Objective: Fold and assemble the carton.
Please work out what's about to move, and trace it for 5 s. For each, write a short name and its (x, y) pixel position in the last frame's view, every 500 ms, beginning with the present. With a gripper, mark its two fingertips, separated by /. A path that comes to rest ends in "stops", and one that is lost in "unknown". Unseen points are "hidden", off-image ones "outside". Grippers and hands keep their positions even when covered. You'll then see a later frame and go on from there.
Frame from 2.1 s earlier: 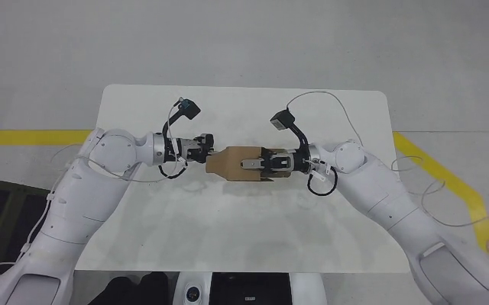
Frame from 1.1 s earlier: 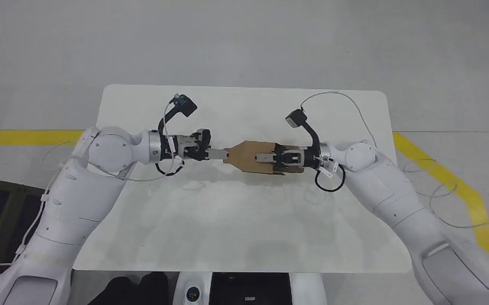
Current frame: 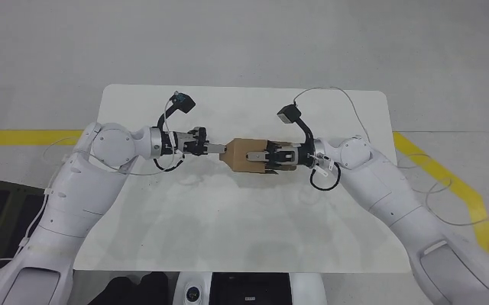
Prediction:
brown cardboard carton: (257, 156) (256, 152) (253, 152) (251, 153) (249, 154) (250, 157) (256, 164) (256, 169) (253, 167) (252, 164) (253, 163)
robot's left gripper: (206, 136)/(225, 150) (209, 138)/(228, 152) (214, 139)/(229, 153) (218, 143)/(232, 156) (213, 142)/(224, 152) (219, 145)/(228, 154) (206, 135)/(219, 149) (203, 125)/(214, 164) (213, 137)/(221, 187) (218, 145)/(221, 195) (227, 142)/(240, 186)
robot's right gripper: (246, 156)/(246, 156) (240, 152)/(240, 152) (236, 152)/(236, 152) (236, 153)/(236, 153) (235, 156)/(235, 156) (233, 157)/(233, 157) (241, 163)/(241, 163) (238, 170)/(238, 170) (236, 163)/(237, 164) (249, 156)/(252, 161) (262, 151)/(263, 151)

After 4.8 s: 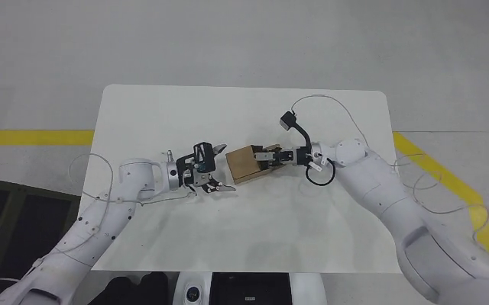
brown cardboard carton: (253, 163) (254, 162) (254, 162) (249, 162) (245, 164) (242, 169) stops
robot's left gripper: (225, 145)/(234, 193) (230, 143)/(244, 187) (230, 142)/(244, 186) (230, 145)/(241, 189) (229, 145)/(238, 190) (224, 144)/(233, 189) (221, 143)/(230, 188) (222, 143)/(230, 189) (214, 136)/(225, 181) (209, 143)/(220, 187) (216, 148)/(226, 192)
robot's right gripper: (256, 156)/(258, 159) (275, 156)/(275, 156) (271, 172)/(271, 172) (263, 171)/(263, 171) (247, 169)/(247, 169) (238, 171)/(238, 171) (255, 161)/(255, 161) (255, 159)/(255, 159) (253, 159)/(253, 159) (256, 162)/(256, 162) (252, 162)/(252, 162)

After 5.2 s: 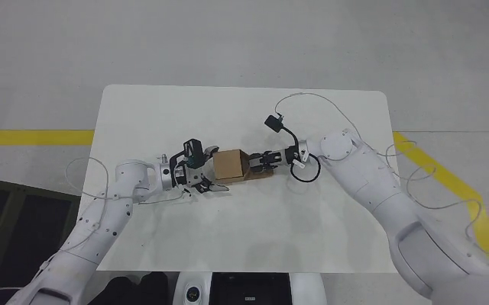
brown cardboard carton: (241, 166) (236, 172) (237, 171) (237, 170) (236, 170) (234, 169) (233, 167) (233, 164) (233, 163) (232, 161) (229, 160)
robot's left gripper: (218, 148)/(227, 192) (219, 147)/(229, 191) (217, 145)/(228, 188) (217, 144)/(229, 187) (217, 143)/(229, 186) (216, 143)/(229, 185) (214, 141)/(228, 183) (211, 138)/(227, 178) stops
robot's right gripper: (248, 164)/(248, 164) (235, 170)/(235, 170) (250, 161)/(251, 161) (245, 172)/(245, 172) (239, 170)/(239, 170) (233, 166)/(234, 166) (232, 166)/(232, 166) (255, 163)/(255, 163) (262, 168)/(268, 169) (259, 172)/(264, 174) (247, 163)/(251, 164)

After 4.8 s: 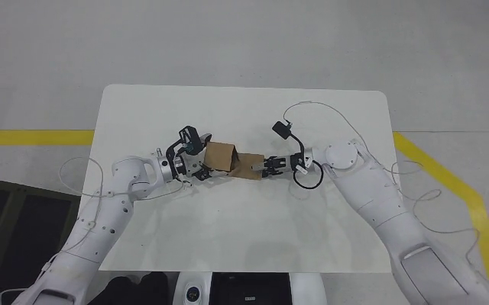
brown cardboard carton: (231, 161) (225, 159) (221, 159) stops
robot's right gripper: (251, 167)/(256, 169) (240, 161)/(243, 162) (234, 158)/(237, 159) (235, 156)/(236, 158) (233, 156)/(234, 157) (233, 157)/(234, 159) (235, 159)/(237, 161) (236, 157)/(239, 158) (233, 155)/(234, 155) (226, 156)/(228, 156) (235, 151)/(238, 151)

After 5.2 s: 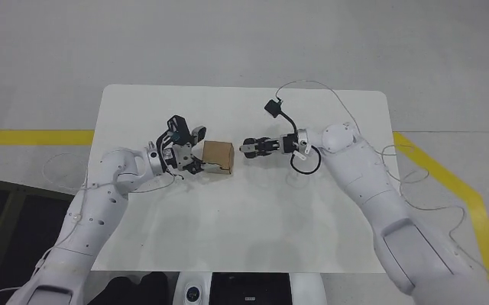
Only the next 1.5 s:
robot's left gripper: (205, 130)/(221, 170) (187, 104)/(210, 140) (173, 86)/(199, 119) (169, 79)/(196, 111)
robot's right gripper: (239, 149)/(242, 149) (276, 139)/(282, 124) (316, 128)/(336, 101) (328, 120)/(356, 91)

